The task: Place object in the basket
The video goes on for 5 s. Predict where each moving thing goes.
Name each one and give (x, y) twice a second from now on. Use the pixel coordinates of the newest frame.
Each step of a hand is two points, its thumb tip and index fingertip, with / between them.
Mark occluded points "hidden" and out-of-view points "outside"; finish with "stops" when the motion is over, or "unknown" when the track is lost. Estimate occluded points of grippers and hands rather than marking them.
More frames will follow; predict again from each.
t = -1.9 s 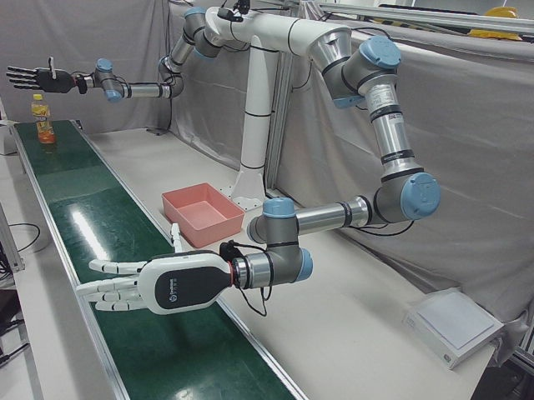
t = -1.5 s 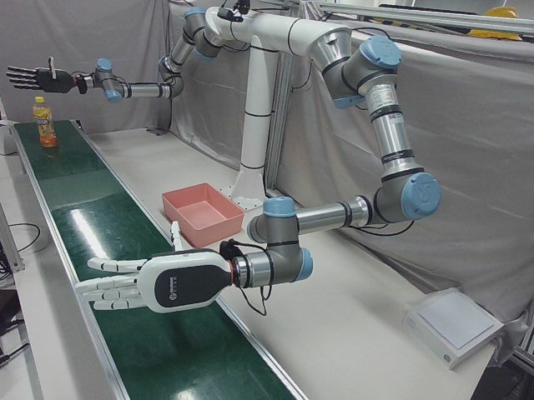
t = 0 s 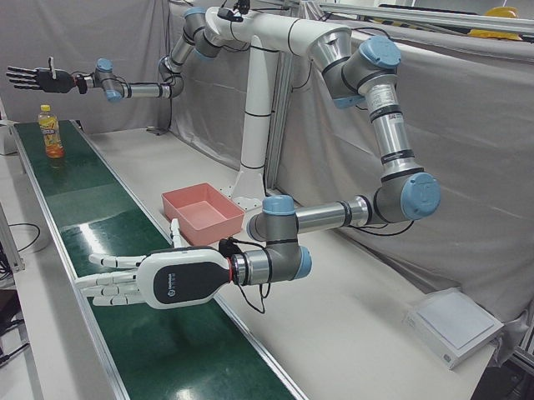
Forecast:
orange drink bottle with yellow cap: (50, 132) (52, 136) (54, 139) (57, 143) (59, 147) (62, 151) (65, 156) (67, 160) (71, 165) (74, 170) (77, 175)
right robot hand (white): (174, 219)/(89, 258) (174, 219)/(90, 258) (174, 220)/(90, 258) (174, 220)/(90, 258) (174, 219)/(90, 258) (174, 219)/(90, 258) (174, 220)/(91, 259) (174, 222)/(91, 261) (174, 222)/(91, 260) (173, 222)/(90, 260) (161, 213)/(78, 248)

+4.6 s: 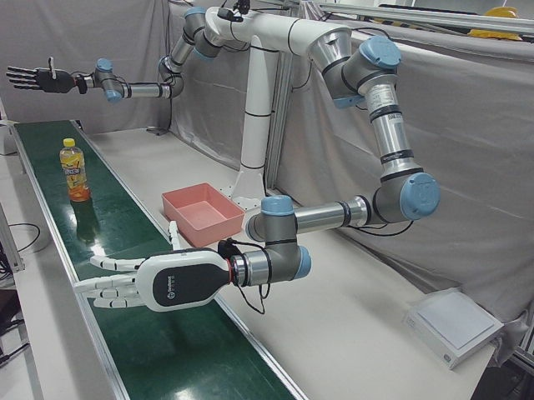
orange drink bottle with yellow cap: (74, 171) (78, 176) (81, 182) (85, 188) (89, 194) (93, 201) (97, 208) (100, 197) (103, 185) (122, 169) (140, 153)
right robot hand (white): (173, 222)/(90, 260) (157, 211)/(75, 244) (142, 200)/(60, 228) (136, 194)/(57, 219) (130, 188)/(54, 210) (127, 184)/(53, 204) (125, 180)/(53, 199) (118, 173)/(75, 186) (111, 165)/(99, 174) (128, 150)/(117, 156) (146, 137)/(135, 141)

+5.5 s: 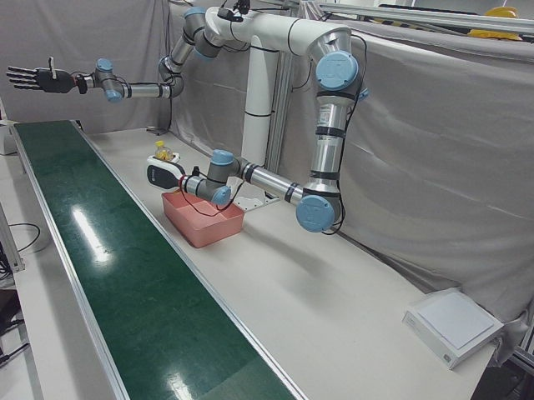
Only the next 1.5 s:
orange drink bottle with yellow cap: (169, 169) (174, 173) (180, 181) (187, 198)
right robot hand (white): (175, 154)/(163, 158) (188, 157)/(149, 162) (197, 157)/(140, 163) (198, 154)/(143, 157)

